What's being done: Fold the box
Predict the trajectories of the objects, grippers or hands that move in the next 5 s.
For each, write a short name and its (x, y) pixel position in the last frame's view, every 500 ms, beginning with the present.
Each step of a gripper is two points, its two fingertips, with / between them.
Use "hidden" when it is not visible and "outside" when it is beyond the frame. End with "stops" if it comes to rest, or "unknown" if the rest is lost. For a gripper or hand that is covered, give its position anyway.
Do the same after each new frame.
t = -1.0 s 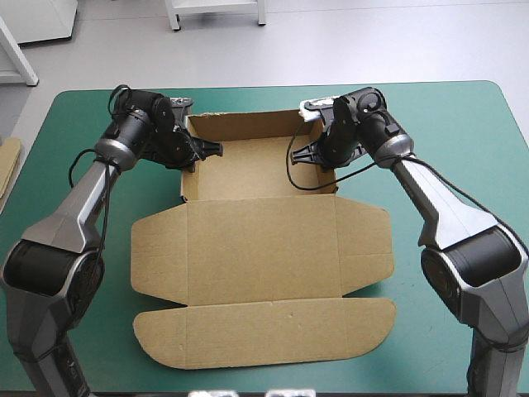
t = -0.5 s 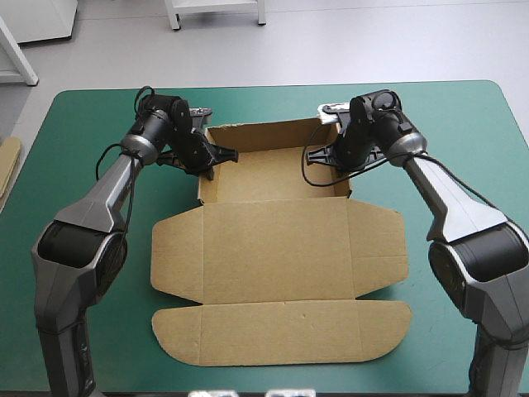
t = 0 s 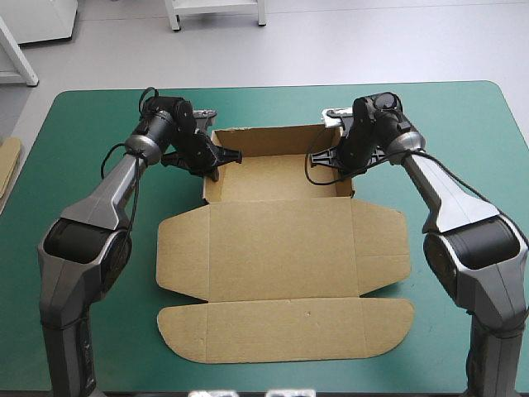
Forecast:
brown cardboard box: (283, 251) (283, 251) (283, 251) (283, 251) (283, 251) (283, 251) (283, 251) (283, 251) (288, 252) (313, 253) (372, 243)
left gripper: (208, 178)/(216, 180) (206, 171)/(225, 172) (201, 155)/(227, 151) (195, 128)/(221, 115) (187, 157)/(212, 146) (155, 197)/(188, 207) (138, 223)/(173, 235) (130, 235)/(165, 247) stops
right gripper: (341, 179)/(350, 178) (335, 181)/(356, 178) (336, 169)/(363, 165) (343, 142)/(371, 139) (351, 153)/(380, 149) (345, 170)/(374, 168) (340, 172)/(370, 170) (334, 175)/(365, 172) (336, 178)/(361, 175) (350, 178)/(358, 175) outside

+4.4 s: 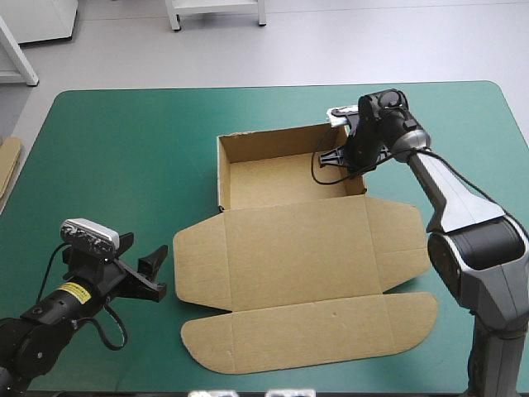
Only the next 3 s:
brown cardboard box: (302, 255) (361, 245) (421, 234) (467, 227) stops
right gripper: (350, 178)/(358, 175) outside outside outside outside outside (362, 196)/(385, 169)

